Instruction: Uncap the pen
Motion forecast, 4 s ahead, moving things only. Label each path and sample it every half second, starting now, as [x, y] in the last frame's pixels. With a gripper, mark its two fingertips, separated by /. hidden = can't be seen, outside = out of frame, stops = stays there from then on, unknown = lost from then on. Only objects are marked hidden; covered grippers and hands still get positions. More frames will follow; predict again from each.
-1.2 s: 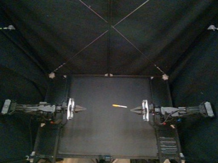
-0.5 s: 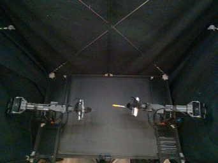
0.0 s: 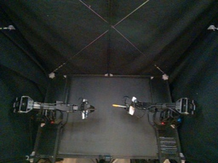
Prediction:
white pen body: [121, 106] [121, 106] [120, 105] [115, 105] [112, 106] [111, 107] [110, 107] [111, 107] [114, 108]
orange pen cap: [115, 105] [115, 105] [114, 104] [109, 103] [105, 105] [104, 106] [103, 106] [100, 106] [97, 105]
left gripper: [96, 109]/[96, 110] [95, 106]/[95, 112] [96, 105]/[96, 111] [97, 103]/[98, 109] [101, 102]/[101, 108] [102, 103]/[102, 108] [102, 104]/[102, 108] [100, 105]/[100, 107] [97, 104]/[97, 107]
right gripper: [124, 108]/[124, 109] [123, 104]/[123, 109] [122, 105]/[121, 107] [119, 105]/[118, 107] [116, 106]/[115, 108] [115, 106]/[115, 108] [114, 106]/[114, 108] [116, 106]/[116, 108] [119, 107]/[119, 109]

